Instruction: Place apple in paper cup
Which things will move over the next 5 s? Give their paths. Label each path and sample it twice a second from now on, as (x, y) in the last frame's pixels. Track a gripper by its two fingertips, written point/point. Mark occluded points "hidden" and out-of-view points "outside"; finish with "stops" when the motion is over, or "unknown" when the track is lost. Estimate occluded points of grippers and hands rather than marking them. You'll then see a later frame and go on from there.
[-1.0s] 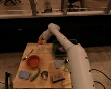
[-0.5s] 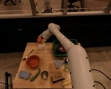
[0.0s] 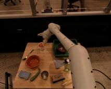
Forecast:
robot's right gripper: (43, 46)/(38, 37) (43, 45)/(38, 36) (44, 45)/(39, 35) (45, 45)/(40, 35) stops

